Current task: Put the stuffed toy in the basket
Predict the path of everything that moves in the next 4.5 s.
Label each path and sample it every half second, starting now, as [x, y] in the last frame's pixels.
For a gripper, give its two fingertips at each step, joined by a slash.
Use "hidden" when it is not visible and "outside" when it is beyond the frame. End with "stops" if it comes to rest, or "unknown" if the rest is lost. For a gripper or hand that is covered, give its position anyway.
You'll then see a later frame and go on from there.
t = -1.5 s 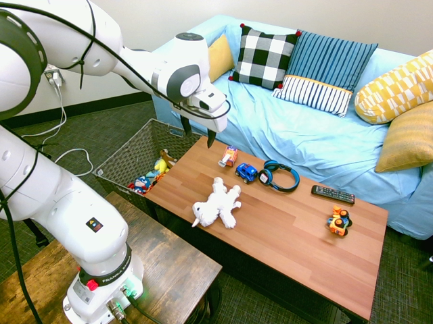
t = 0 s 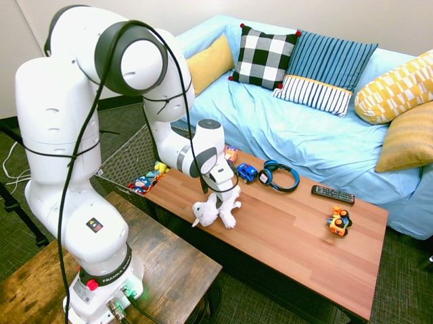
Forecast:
white stuffed unicorn: [218, 205] [218, 205] [218, 206] [219, 192] [203, 161] [177, 130] [157, 125] [148, 139] [149, 146] [153, 154]
gripper: [219, 205]/[207, 192] [220, 210]/[209, 197] [219, 213]/[210, 201] [217, 205]/[211, 199] [203, 157]/[200, 156] [173, 131]/[171, 130] [155, 124]/[153, 123] [147, 139]/[145, 138] [148, 148]/[146, 146] [152, 149]/[146, 145]

